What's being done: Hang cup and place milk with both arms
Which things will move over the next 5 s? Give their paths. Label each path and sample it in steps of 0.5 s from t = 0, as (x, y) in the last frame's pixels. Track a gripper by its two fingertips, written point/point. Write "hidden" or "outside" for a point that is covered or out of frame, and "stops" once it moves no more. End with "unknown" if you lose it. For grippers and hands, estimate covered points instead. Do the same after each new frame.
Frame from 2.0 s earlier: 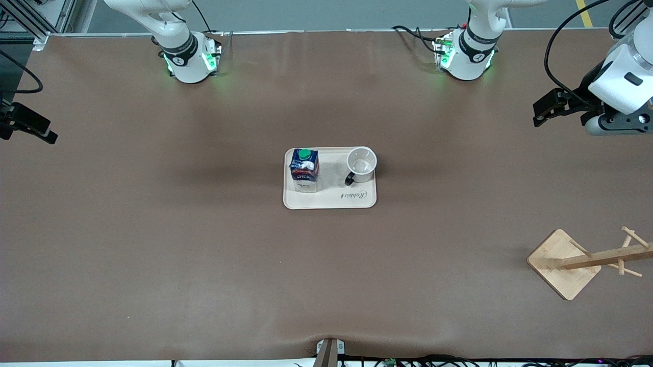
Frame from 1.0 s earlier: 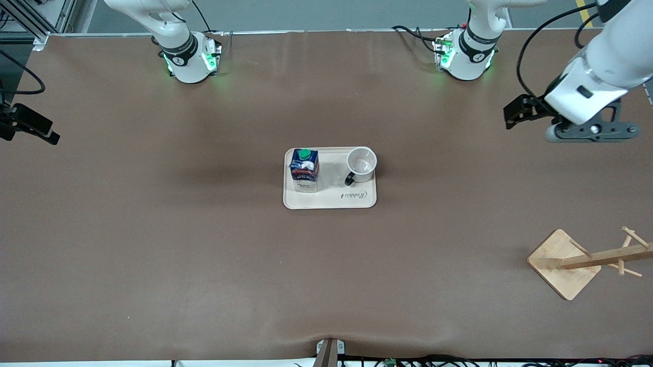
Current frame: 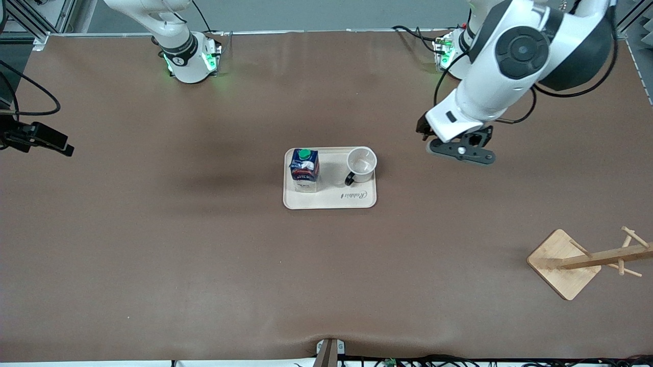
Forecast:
blue and white milk carton: (304, 170) (304, 170) (304, 170) (304, 170) (304, 170) (304, 170) (304, 170) (304, 170) (305, 170) (306, 170) (287, 171)
white smiley mug with black handle: (361, 165) (361, 165) (361, 165) hidden hidden hidden hidden hidden (467, 189) (493, 191) (530, 192)
robot's left gripper: (426, 137)/(461, 145) (393, 145)/(424, 156) (367, 154)/(391, 165) (362, 163)/(382, 173) (360, 164)/(374, 172) (363, 168)/(367, 170) (365, 172)/(366, 173) (395, 179)/(397, 180) (453, 186)/(455, 187) (513, 192)/(516, 193) (552, 195)/(555, 196)
robot's right gripper: (30, 149)/(70, 152) (39, 156)/(78, 160) (45, 168)/(83, 171) (58, 172)/(96, 174) (106, 165)/(139, 167) (157, 158)/(190, 162) (211, 155)/(242, 163) (263, 155)/(290, 167) (290, 155)/(315, 167) (298, 159)/(318, 167) (274, 159)/(290, 168)

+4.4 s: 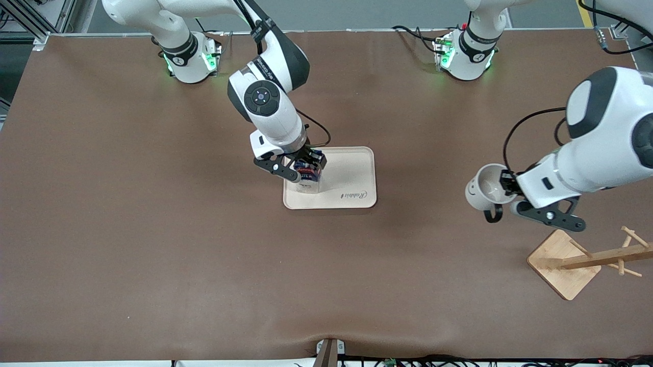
blue and white milk carton: (308, 170) (289, 171) (235, 178) (194, 178) (154, 177) (136, 175) stops
white smiley mug with black handle: (489, 191) (526, 192) (561, 191) (565, 190) (569, 190) (571, 189) (572, 189) (579, 190) (592, 196) (603, 203) (613, 209)
robot's left gripper: (508, 191)/(511, 192) (549, 195)/(551, 196) (583, 195)/(586, 196) (590, 194)/(593, 195) (592, 194)/(595, 195) (592, 194)/(595, 195) (593, 194)/(596, 196) (602, 194)/(605, 196) (617, 198)/(620, 199) (626, 207)/(629, 209) (638, 212)/(641, 213)
robot's right gripper: (297, 158)/(318, 167) (280, 159)/(296, 168) (226, 167)/(240, 176) (145, 173)/(160, 180) (110, 171)/(124, 176) (112, 168)/(126, 172) (95, 161)/(124, 169) (36, 164)/(73, 171) (30, 168)/(70, 170) (27, 150)/(67, 151) (9, 126)/(53, 126)

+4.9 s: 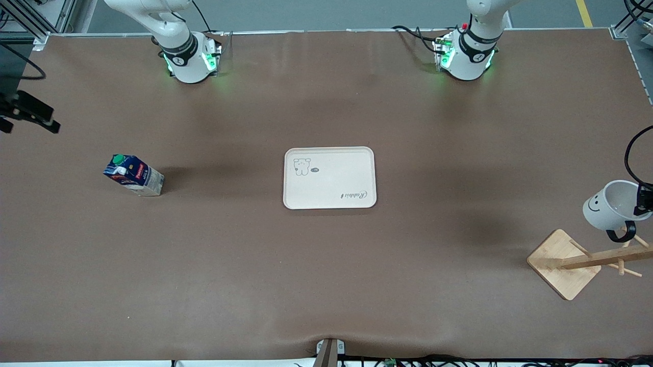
white smiley mug with black handle: (612, 209) (617, 213) (614, 225) (612, 238) stops
robot's left gripper: (637, 211)/(640, 212) (641, 214)/(644, 215) (635, 216)/outside (628, 210)/outside (612, 201)/outside (582, 191)/(624, 194) (565, 179)/(608, 182) (554, 154)/(601, 156) (541, 144)/(584, 145) (536, 138)/(581, 139) (542, 125)/(587, 126)
robot's right gripper: (13, 129)/(57, 129) (5, 123)/(49, 124) (5, 124)/(50, 124) (3, 124)/(48, 124) (6, 122)/(51, 123) (14, 121)/(59, 121) (15, 120)/(59, 120) (15, 119)/(60, 119) (26, 118)/(71, 116) (22, 118)/(66, 116) (15, 117)/(60, 117)

